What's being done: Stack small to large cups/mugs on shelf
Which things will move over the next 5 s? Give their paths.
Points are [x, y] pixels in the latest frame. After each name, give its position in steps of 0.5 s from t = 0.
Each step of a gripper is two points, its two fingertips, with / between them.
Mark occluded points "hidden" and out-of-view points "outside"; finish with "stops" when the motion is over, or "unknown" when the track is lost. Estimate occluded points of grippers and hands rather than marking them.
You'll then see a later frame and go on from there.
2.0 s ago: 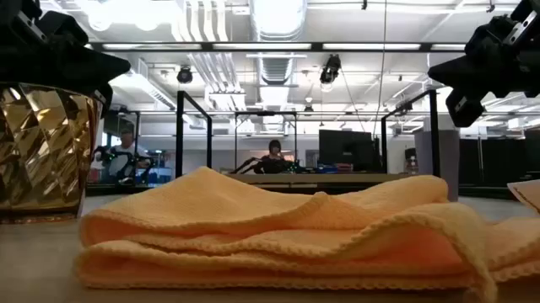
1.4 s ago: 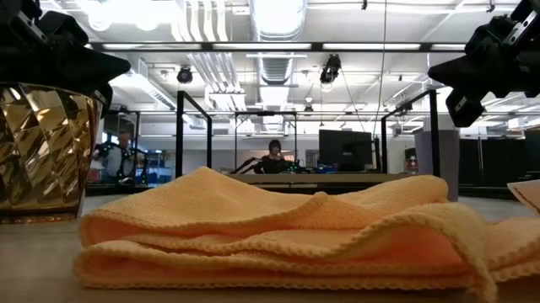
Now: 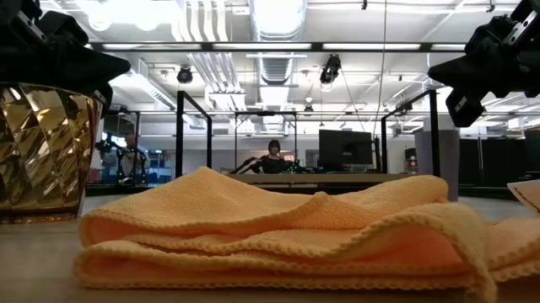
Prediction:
robot's left gripper: [125, 73]/[125, 73] [125, 73]/[125, 73] [126, 73]/[126, 73] [126, 15]/[126, 15] outside outside outside outside outside outside outside
robot's right gripper: [428, 75]/[428, 75] [428, 75]/[428, 75] [424, 73]/[424, 73] outside outside outside outside outside outside outside outside

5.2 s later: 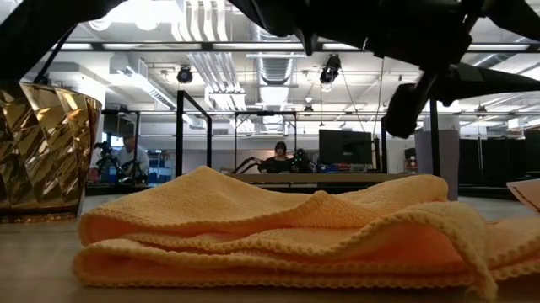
robot's left gripper: outside outside outside [464, 7]/outside outside outside outside [284, 8]/outside [272, 19]/outside [173, 56]/[183, 40] [68, 58]/[82, 48]
robot's right gripper: outside outside outside outside outside outside [526, 16]/[526, 16] outside outside outside outside

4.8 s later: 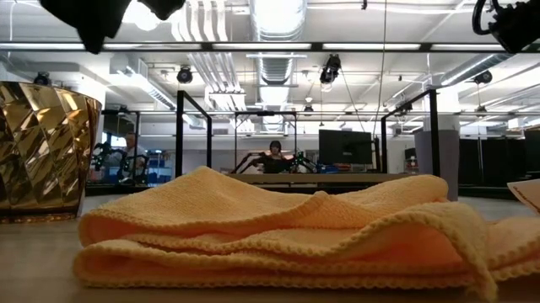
gold faceted cup: [34, 152] [34, 152] [45, 147] [147, 148] [165, 149] [184, 149] [198, 150] stops
robot's left gripper: [90, 50]/[102, 37] [57, 94]/[69, 91] [73, 111]/[74, 111] [164, 115]/[164, 115] [197, 124]/[198, 124] [211, 120]/[217, 116] [258, 66]/[265, 59] [276, 51]/[282, 45] [277, 53]/[282, 48] [274, 57]/[279, 53] [265, 59]/[269, 55]
robot's right gripper: outside outside outside outside outside outside outside [536, 6]/[536, 6] outside outside outside

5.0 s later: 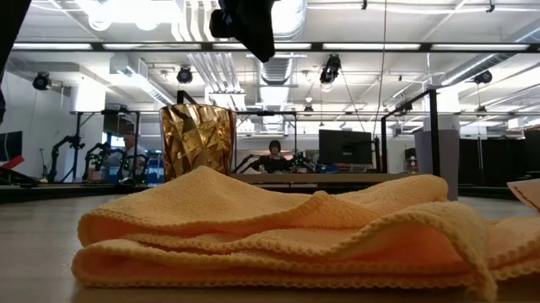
white mug: hidden hidden hidden hidden hidden hidden hidden hidden [310, 72] [296, 87] [272, 113]
robot's left gripper: [265, 59]/[269, 55] [264, 50]/[267, 47] [262, 51]/[265, 48] [262, 51]/[265, 47] [262, 50]/[265, 47] [262, 50]/[265, 47] [259, 37]/[261, 33] [246, 8]/[249, 2] [229, 15]/[232, 11] [215, 27]/[217, 23] outside
robot's right gripper: outside outside outside outside outside outside outside [425, 41]/[425, 41] [342, 46]/[342, 46] [295, 84]/[295, 84] [284, 105]/[284, 105]

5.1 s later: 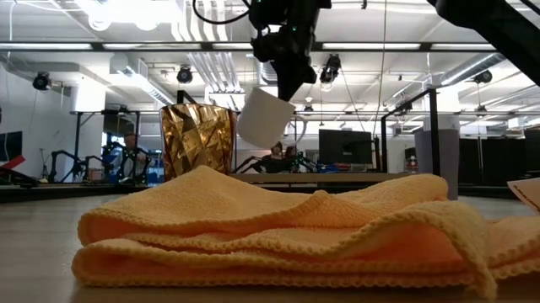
white mug: [267, 119] [266, 136] [260, 144] [246, 144] [238, 144] stops
robot's left gripper: outside outside outside outside outside outside outside [178, 13]/[178, 12] [215, 49]/[216, 40] [212, 104]/[213, 96] [205, 119]/[207, 113]
robot's right gripper: [283, 105]/[283, 105] [281, 123]/[281, 123] [279, 133]/[280, 133] [276, 127]/[278, 128] [278, 102]/[280, 103] [321, 44]/[321, 44] [391, 54]/[391, 54] [453, 70]/[453, 70] [476, 75]/[476, 75] [479, 70]/[479, 70] [479, 70]/[479, 70]

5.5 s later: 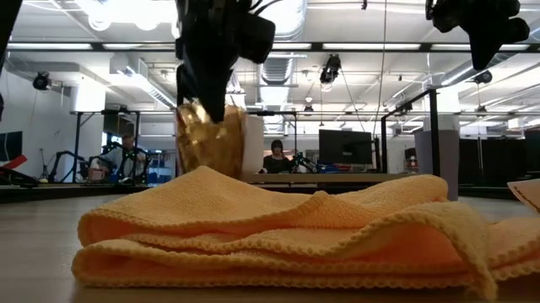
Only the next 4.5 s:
gold faceted cup: [211, 145] [269, 96] [305, 86] [299, 117] [290, 125] [287, 132] [286, 136] [291, 136] [295, 137] [298, 137]
robot's left gripper: [215, 120]/[215, 119] [298, 13]/[298, 13] [307, 65]/[307, 65] [296, 95]/[296, 95] [294, 99]/[294, 99] [290, 106]/[290, 106] [297, 108]/[297, 108] [300, 108]/[301, 106] [300, 100]/[302, 98] [299, 49]/[301, 46]
robot's right gripper: [479, 70]/[479, 70] [478, 70]/[478, 70] [477, 70]/[477, 70] [477, 70]/[477, 70] [475, 70]/[475, 70] [472, 70]/[472, 70] [472, 70]/[472, 70] [472, 70]/[472, 70] [470, 71]/[470, 71] [473, 85]/[473, 85]

